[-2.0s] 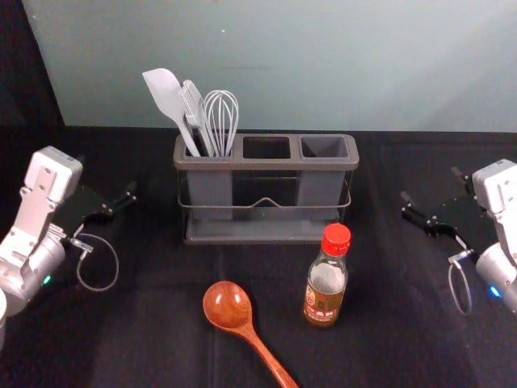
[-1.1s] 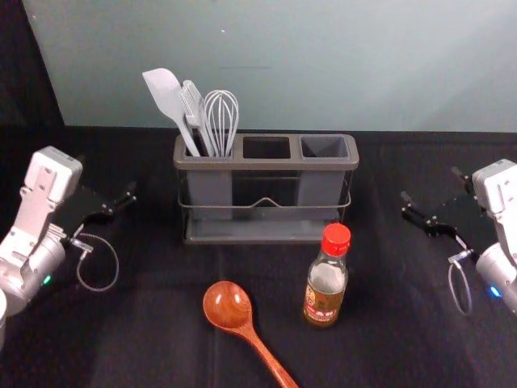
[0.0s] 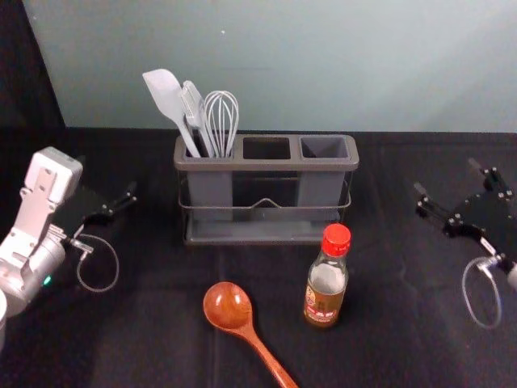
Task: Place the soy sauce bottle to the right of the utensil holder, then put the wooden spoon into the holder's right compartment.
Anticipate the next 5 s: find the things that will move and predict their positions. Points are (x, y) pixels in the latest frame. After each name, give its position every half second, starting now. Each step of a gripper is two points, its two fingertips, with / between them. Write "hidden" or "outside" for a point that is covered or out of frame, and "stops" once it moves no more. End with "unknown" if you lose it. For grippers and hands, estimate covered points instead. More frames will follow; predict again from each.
soy sauce bottle with red cap: (327, 277) (327, 277) (327, 277) (327, 277) (327, 277) (327, 277) (327, 277) (328, 277) (328, 277) (358, 267) (410, 243)
robot's right gripper: (416, 190)/(467, 166) (409, 228)/(453, 199) (386, 282)/(416, 237) (334, 291)/(361, 241) (320, 275)/(349, 229) (314, 267)/(344, 223) (315, 266)/(343, 224) (320, 255)/(337, 232) (324, 252)/(335, 235) (343, 243)/(355, 226) (418, 212)/(433, 199)

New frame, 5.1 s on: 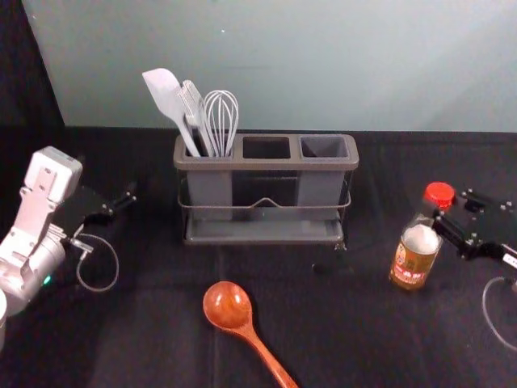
soy sauce bottle with red cap: (421, 238) (414, 212) (397, 197) (391, 192) stops
robot's right gripper: (424, 207)/(438, 194) (418, 178)/(433, 167) (398, 164)/(412, 153) (391, 162)/(406, 152) (389, 164)/(404, 153) (386, 165)/(406, 151) (379, 172)/(415, 146) (384, 167)/(423, 139) (400, 184)/(439, 150) (350, 280)/(379, 232) (283, 340)/(306, 286)

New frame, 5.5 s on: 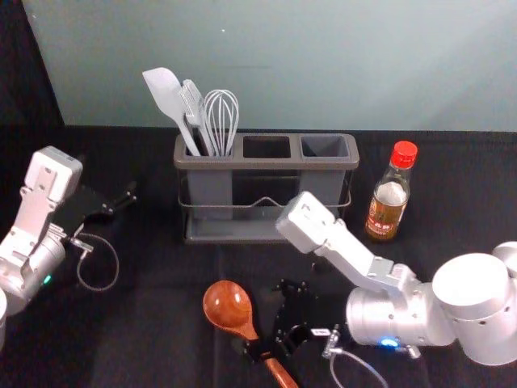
wooden spoon: (247, 331) (247, 331) (247, 331) (247, 331) (247, 331) (247, 331) (247, 331) (247, 331) (247, 326) (255, 280) (268, 210)
robot's right gripper: (239, 348)/(264, 299) (228, 343)/(254, 295) (218, 335)/(245, 287) (213, 331)/(241, 284) (205, 330)/(234, 284) (206, 331)/(235, 285) (206, 330)/(235, 284) (208, 326)/(232, 288) (207, 326)/(232, 287) (202, 268)/(231, 228) (214, 185)/(248, 138)

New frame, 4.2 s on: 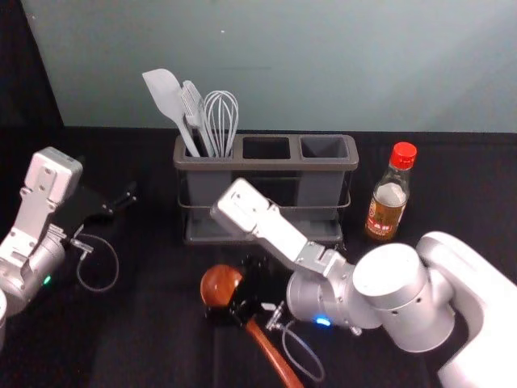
wooden spoon: (247, 322) (260, 252) (278, 181) (310, 122) (322, 87) (319, 67) (314, 58) (311, 60) (311, 72) (314, 87) (316, 106)
robot's right gripper: (205, 311)/(230, 272) (204, 234)/(235, 192) (230, 157)/(266, 107) (270, 92)/(310, 43) (287, 56)/(326, 11) (281, 37)/outside (277, 29)/outside (275, 35)/outside (274, 42)/(310, 4) (279, 58)/(315, 22) (284, 69)/(320, 33)

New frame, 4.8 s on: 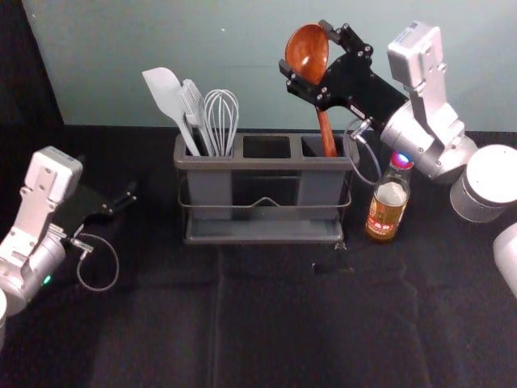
wooden spoon: (317, 96) (315, 121) (312, 146) (311, 151) stops
robot's right gripper: (283, 66)/(318, 30) (284, 68)/(320, 33) (281, 72)/(323, 30) (282, 73)/(324, 31) (298, 82)/(345, 39) (347, 130)/(401, 94) (376, 192)/(430, 166) (387, 222)/(442, 203) (390, 216)/(444, 197) stops

